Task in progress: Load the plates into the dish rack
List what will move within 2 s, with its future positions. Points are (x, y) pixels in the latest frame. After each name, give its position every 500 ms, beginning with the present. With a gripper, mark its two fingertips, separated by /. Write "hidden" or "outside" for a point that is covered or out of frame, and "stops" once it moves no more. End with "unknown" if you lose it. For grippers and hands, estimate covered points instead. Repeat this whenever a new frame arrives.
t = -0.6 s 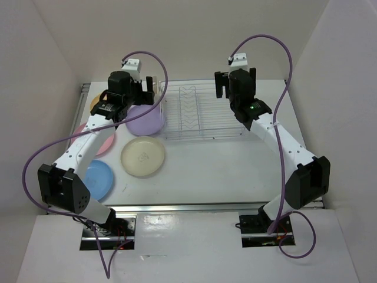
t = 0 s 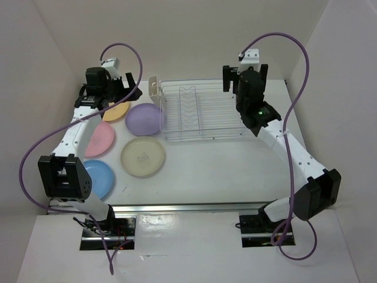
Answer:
robot's left gripper: (124, 94)/(141, 92) (107, 87)/(124, 83) (93, 108)/(106, 99) (92, 114)/(104, 104) (88, 116)/(99, 106)
robot's right gripper: (231, 76)/(255, 75) (231, 80)/(255, 79) (229, 83)/(252, 82) (227, 88)/(250, 86) (225, 88)/(247, 86)

